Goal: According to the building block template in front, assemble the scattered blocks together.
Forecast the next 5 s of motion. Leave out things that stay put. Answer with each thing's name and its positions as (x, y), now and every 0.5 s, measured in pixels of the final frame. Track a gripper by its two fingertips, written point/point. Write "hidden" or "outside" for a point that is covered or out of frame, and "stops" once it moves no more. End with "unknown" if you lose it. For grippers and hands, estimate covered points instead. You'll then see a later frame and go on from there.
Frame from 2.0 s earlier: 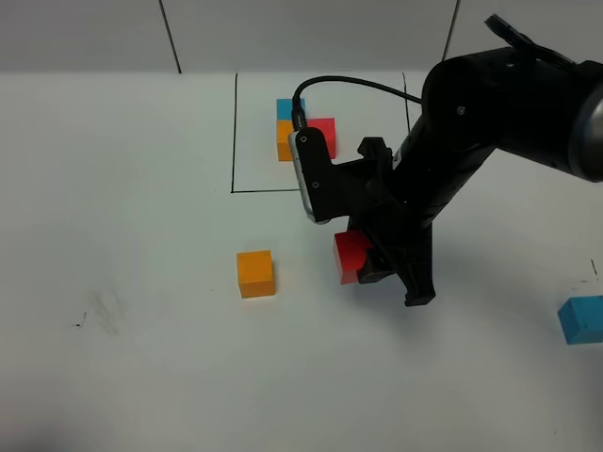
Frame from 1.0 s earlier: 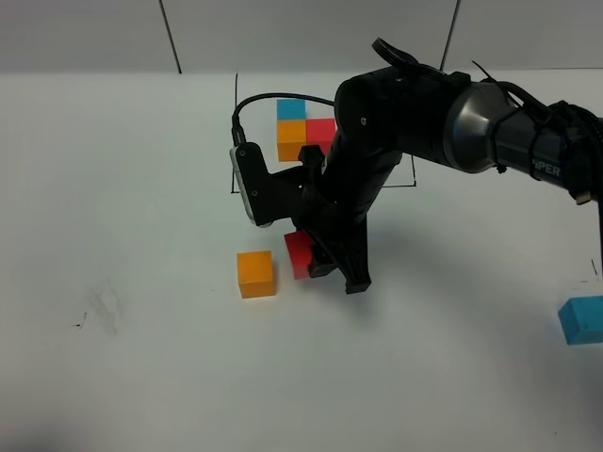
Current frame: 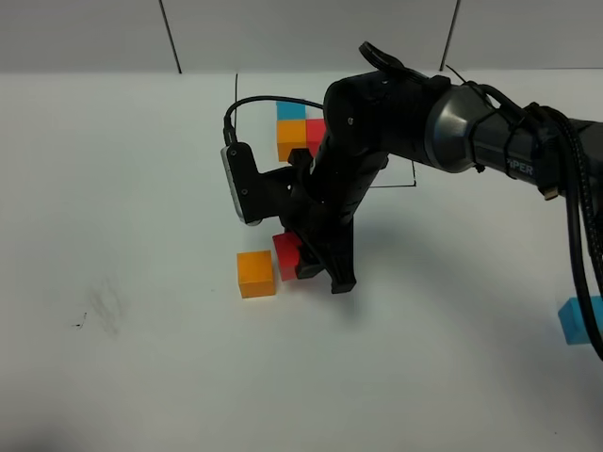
red block: (292, 255) (291, 257) (289, 260) (287, 263) (286, 264) (287, 270) stops
black gripper: (300, 274)/(294, 238) (298, 276)/(293, 240) (296, 278)/(291, 243) (294, 281)/(289, 246) (292, 282)/(288, 247) (293, 287)/(289, 253) (294, 291)/(289, 256) (293, 291)/(288, 255) (292, 291)/(288, 255) (291, 292)/(288, 254) (294, 302)/(289, 243)

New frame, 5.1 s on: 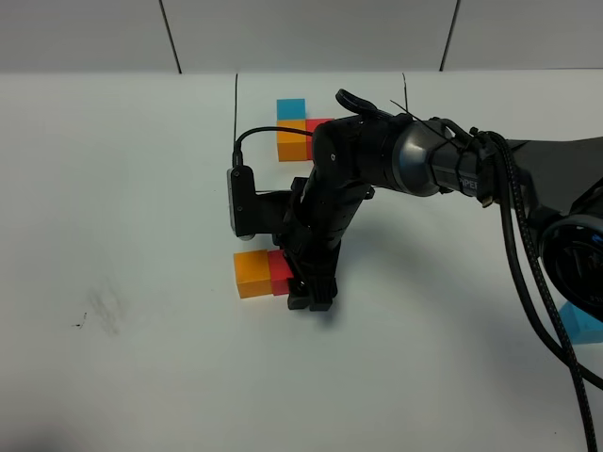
black gripper: (295, 304)/(289, 241) (319, 292)/(313, 231) (356, 256)/(352, 201) (416, 230)/(407, 201) (481, 239)/(473, 205) (550, 290)/(549, 249) (579, 308)/(601, 288) (574, 312)/(601, 299) (570, 332)/(601, 315) (568, 331)/(601, 311) (560, 340)/(601, 317)

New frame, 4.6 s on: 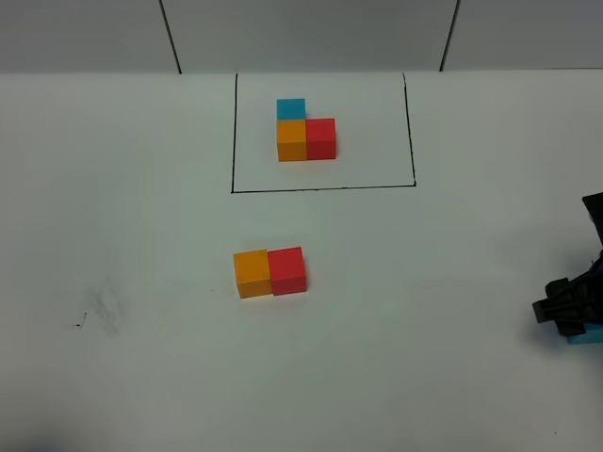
blue block: (584, 319) (584, 319) (583, 320) (580, 320) (581, 288) (551, 217) (479, 172) (373, 154) (283, 167) (232, 187) (231, 192)
black gripper: (568, 331)/(601, 310) (558, 343)/(601, 318) (557, 336)/(601, 317) (561, 327)/(601, 314) (563, 297)/(601, 283) (534, 228)/(571, 213) (463, 184)/(498, 167) (357, 164)/(391, 147) (267, 175)/(300, 158) (216, 196)/(249, 179) (214, 201)/(249, 185)

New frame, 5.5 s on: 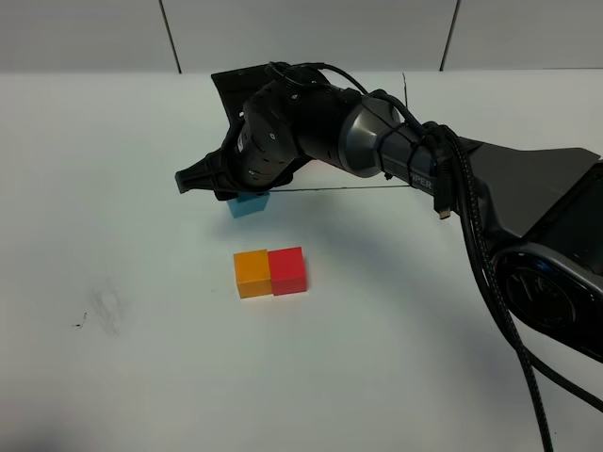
blue block: (247, 193) (256, 185) (260, 190) (268, 197) (250, 211) (251, 226) (250, 235) (249, 240) stops
black gripper: (226, 198)/(266, 186) (233, 187)/(277, 181) (236, 189)/(282, 187) (245, 195)/(289, 193) (228, 209)/(271, 205) (229, 225)/(272, 221) (228, 237)/(270, 231) (227, 244)/(269, 237) (227, 247)/(269, 238) (228, 252)/(269, 238) (228, 255)/(269, 238)

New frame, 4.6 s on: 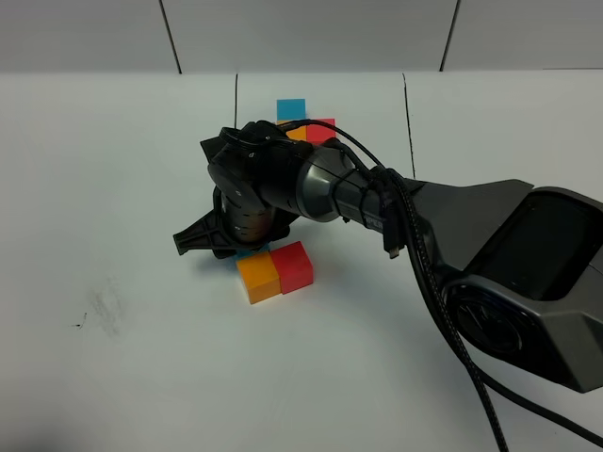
black gripper: (228, 253)/(269, 238) (228, 256)/(269, 238) (223, 258)/(273, 236) (209, 260)/(288, 227) (208, 228)/(285, 197) (230, 173)/(300, 147) (275, 128)/(330, 114) (362, 87)/(389, 88) (458, 79)/(471, 80) outside outside

